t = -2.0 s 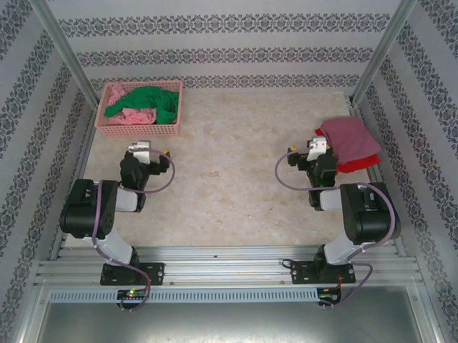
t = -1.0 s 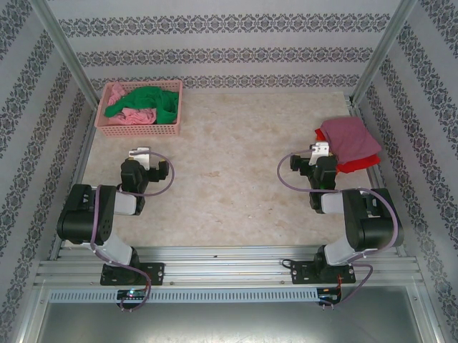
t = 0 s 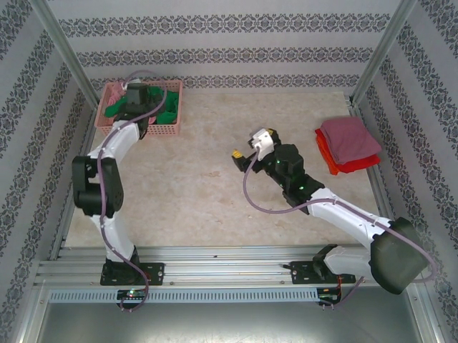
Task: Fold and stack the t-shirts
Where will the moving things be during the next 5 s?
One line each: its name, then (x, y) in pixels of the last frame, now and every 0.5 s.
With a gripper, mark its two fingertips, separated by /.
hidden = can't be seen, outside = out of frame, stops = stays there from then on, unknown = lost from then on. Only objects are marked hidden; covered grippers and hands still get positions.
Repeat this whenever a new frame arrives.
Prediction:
green t-shirt: (146, 103) (146, 103) (146, 104) (155, 75) (192, 79) (220, 145) (225, 158) (225, 158) (226, 158) (226, 157) (231, 156)
robot's left gripper: (132, 108)/(156, 101) (156, 116)/(163, 114) (156, 100)/(156, 99) (145, 41)/(146, 41) (183, 39)/(184, 39) (216, 119)/(238, 116) (179, 149)/(199, 140) (193, 173)/(205, 164) (201, 170)/(201, 170) (199, 165)/(199, 165) (188, 173)/(200, 163)
robot's right gripper: (236, 150)/(259, 133) (223, 161)/(242, 142) (217, 163)/(235, 143) (215, 162)/(232, 142) (216, 159)/(234, 141) (235, 153)/(256, 141) (233, 161)/(254, 158) (229, 170)/(244, 169) (230, 171)/(245, 170) (238, 176)/(238, 176) (260, 159)/(260, 159)

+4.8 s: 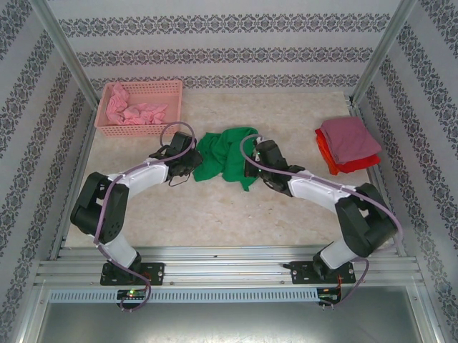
green t-shirt: (228, 156) (235, 156) (235, 156) (241, 153) (246, 151) (250, 149) (249, 149) (244, 145) (235, 132) (231, 139) (233, 146)
robot's left gripper: (192, 164)/(198, 159) (192, 182)/(202, 174) (196, 179)/(204, 172) (200, 169)/(200, 169) (190, 150)/(190, 150) (189, 159)/(189, 159) (189, 159)/(189, 159) (181, 146)/(181, 146) (133, 103)/(133, 103) (134, 94)/(134, 94) (150, 110)/(150, 110)
robot's right gripper: (248, 163)/(248, 163) (267, 163)/(267, 163) (266, 165)/(266, 165) (272, 159)/(272, 159) (281, 135)/(299, 139) (287, 174)/(299, 179) (283, 175)/(288, 177) (294, 148)/(294, 148) (340, 106)/(340, 106) (331, 102)/(331, 102) (322, 121)/(322, 121)

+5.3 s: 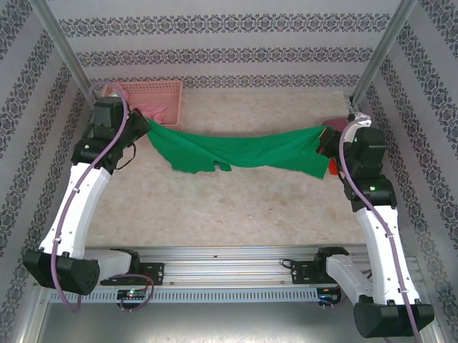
green t-shirt: (237, 152) (239, 169) (242, 172) stops
robot's left gripper: (142, 120)/(142, 120) (173, 143)/(174, 142) (160, 149)/(182, 137) (173, 180)/(183, 175) (175, 187)/(178, 185) (176, 186)/(176, 186) (179, 180)/(179, 180) (179, 178)/(179, 178) (179, 177)/(179, 177) (178, 175)/(178, 175) (172, 168)/(172, 168)
robot's right gripper: (326, 131)/(326, 131) (307, 148)/(307, 148) (306, 149)/(306, 149) (306, 149)/(306, 149) (305, 150)/(305, 150) (312, 163)/(323, 170) (308, 167)/(312, 171) (308, 165)/(314, 171) (309, 169)/(312, 172) (314, 165)/(314, 165) (326, 166)/(326, 166)

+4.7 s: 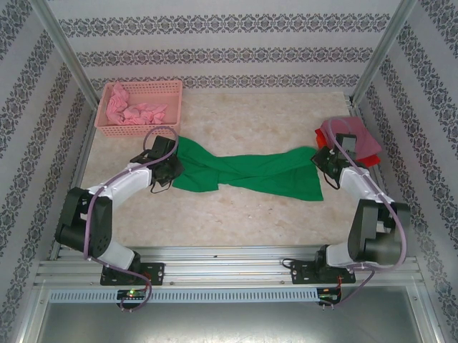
green t-shirt: (243, 170) (246, 174) (248, 177) (248, 177) (248, 175) (256, 167) (265, 159) (259, 161) (251, 166) stops
robot's left gripper: (176, 171)/(176, 171) (172, 169)/(172, 169) (173, 171)/(173, 171) (174, 172)/(174, 172) (174, 171)/(174, 171) (174, 170)/(174, 170) (153, 140)/(153, 140) (134, 137)/(134, 137) (146, 152)/(146, 152) (152, 154)/(152, 154) (155, 154)/(155, 154)
robot's right gripper: (319, 158)/(319, 158) (325, 174)/(325, 174) (310, 176)/(318, 184) (313, 181)/(322, 190) (313, 184)/(318, 188) (321, 171)/(321, 171) (341, 133)/(341, 133) (356, 118)/(356, 118) (326, 143)/(326, 143) (310, 124)/(319, 132) (301, 157)/(310, 163)

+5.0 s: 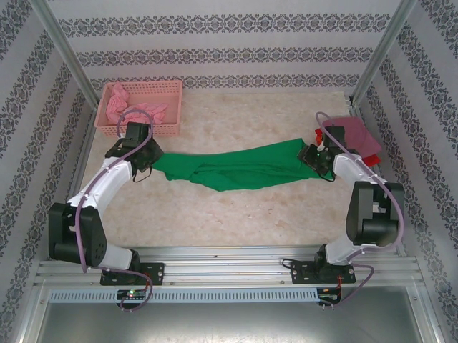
green t-shirt: (248, 166) (248, 166) (248, 166) (248, 166) (244, 151) (244, 141) (244, 133) (244, 96) (243, 100) (239, 145) (237, 159)
robot's left gripper: (154, 154)/(154, 154) (156, 154)/(156, 154) (156, 154)/(156, 154) (156, 154)/(156, 154) (142, 123)/(142, 123) (103, 113)/(103, 113) (142, 104)/(142, 104) (134, 34)/(134, 34) (129, 84)/(129, 84) (150, 176)/(150, 176) (145, 192)/(151, 186)
robot's right gripper: (302, 157)/(310, 163) (296, 162)/(301, 167) (294, 160)/(299, 164) (299, 155)/(299, 155) (317, 115)/(317, 115) (356, 110)/(356, 110) (326, 103)/(326, 103) (341, 34)/(341, 34) (345, 79)/(345, 79) (309, 183)/(309, 183) (312, 200)/(314, 202)

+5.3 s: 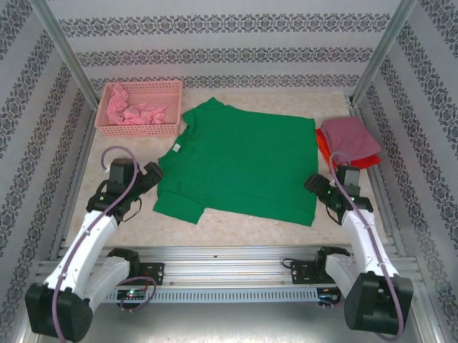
pink plastic basket: (140, 108) (140, 108) (136, 108) (130, 108) stops
crumpled pink t-shirt: (133, 108) (133, 108) (129, 108) (123, 108) stops
robot's left gripper: (137, 187)/(157, 171) (178, 139)/(199, 131) (178, 127)/(198, 120) (169, 127)/(189, 118) (192, 124)/(211, 117) (190, 134)/(208, 125) (185, 143)/(204, 132) (179, 146)/(201, 134) (175, 207)/(191, 197) (168, 221)/(177, 215) (169, 222)/(169, 222)
robot's right gripper: (310, 183)/(325, 195) (274, 154)/(292, 160) (275, 154)/(293, 161) (277, 152)/(294, 160) (291, 141)/(306, 151) (292, 128)/(304, 139) (289, 120)/(300, 131) (292, 132)/(307, 143) (281, 159)/(298, 167) (277, 160)/(294, 167) (276, 160)/(293, 167)

